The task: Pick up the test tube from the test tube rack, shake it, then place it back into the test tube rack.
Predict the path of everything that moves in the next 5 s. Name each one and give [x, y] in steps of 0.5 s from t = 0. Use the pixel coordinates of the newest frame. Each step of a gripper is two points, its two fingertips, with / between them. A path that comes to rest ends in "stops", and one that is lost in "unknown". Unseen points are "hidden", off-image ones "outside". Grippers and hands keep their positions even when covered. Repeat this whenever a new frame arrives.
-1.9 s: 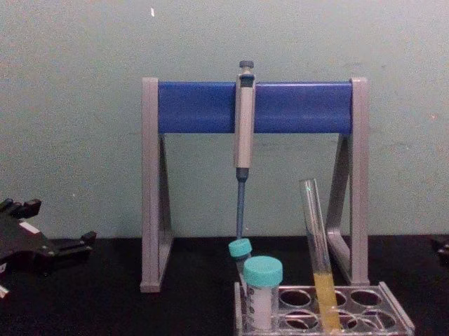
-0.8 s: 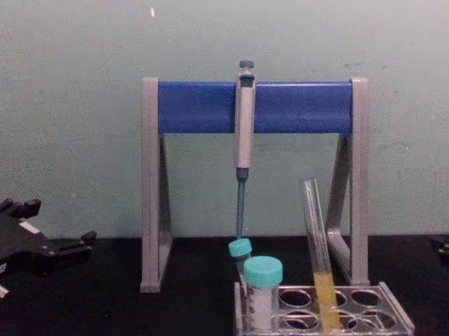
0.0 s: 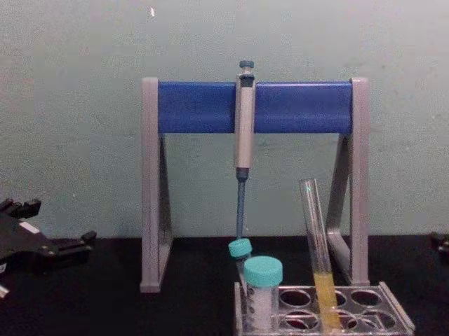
glass test tube with yellow liquid: [321, 258] [321, 258] [321, 258] [321, 258] [321, 258] [321, 258] [321, 258] [321, 258] [321, 258] [323, 258] [330, 235]
robot's right gripper: [436, 238]/outside [400, 212]/[448, 180] [342, 206]/[383, 171] [307, 214]/[344, 182] [297, 223]/[333, 196] [292, 228]/[326, 203] [293, 228]/[327, 204] [293, 229]/[327, 204] [297, 224]/[320, 208] [307, 219]/[316, 213] [307, 219]/[316, 213]

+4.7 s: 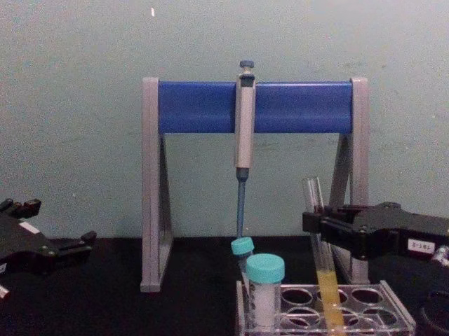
glass test tube with yellow liquid: [324, 258] [333, 221] [342, 184] [354, 150] [380, 130] [378, 142] [369, 150] [348, 158] [337, 163] [358, 169] [367, 164]
robot's right gripper: [307, 219]/[316, 213] [307, 218]/[315, 212] [312, 180]/[321, 173] [352, 94]/[362, 90] [377, 84]/[387, 80] [375, 97]/[385, 93] [365, 106]/[375, 101] [337, 115]/[346, 109] [326, 117]/[334, 111] [354, 120]/[362, 114] [362, 116]/[371, 111]

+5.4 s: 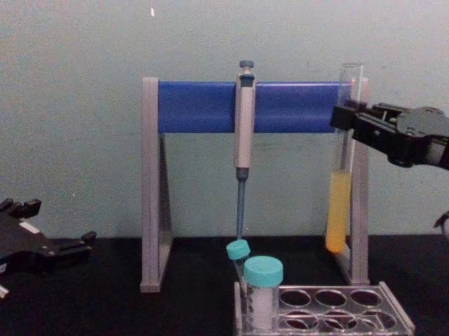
glass test tube with yellow liquid: [344, 158] [339, 164] [376, 166] [359, 157] [349, 164] [378, 165] [367, 164] [359, 182] [351, 200] [343, 212] [337, 225]
robot's right gripper: [335, 112]/[343, 107] [334, 111]/[340, 106] [378, 116]/[385, 110] [345, 107]/[353, 103] [343, 112]/[349, 107] [381, 116]/[388, 111] [354, 110]/[360, 106] [353, 133]/[359, 128] [345, 153]/[351, 149] [336, 164]/[342, 159] [329, 178]/[335, 172]

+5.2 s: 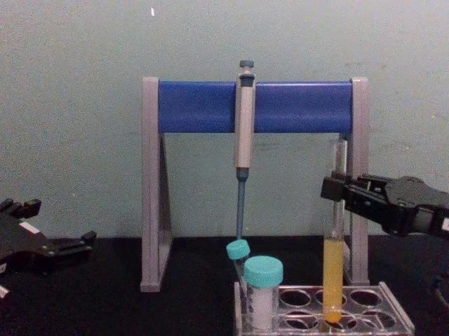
glass test tube with yellow liquid: [335, 232] [331, 242] [329, 249] [328, 254] [328, 256] [328, 257] [325, 258] stops
robot's right gripper: [326, 184]/[332, 178] [321, 196]/[327, 190] [319, 205]/[325, 200] [318, 214]/[324, 209] [316, 219]/[322, 213] [317, 219]/[324, 213] [314, 220]/[324, 211] [307, 225]/[329, 206] [307, 226]/[332, 203] [360, 136]/[401, 120] [398, 201]/outside

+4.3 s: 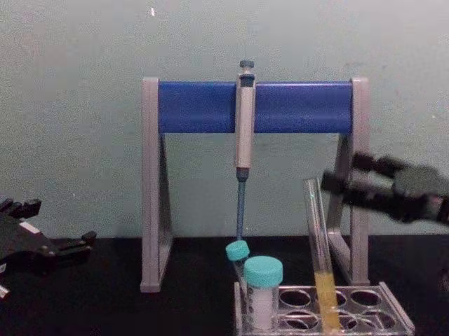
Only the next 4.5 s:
robot's right gripper: [330, 169]/[363, 148] [395, 157]/outside [397, 235]/outside stops

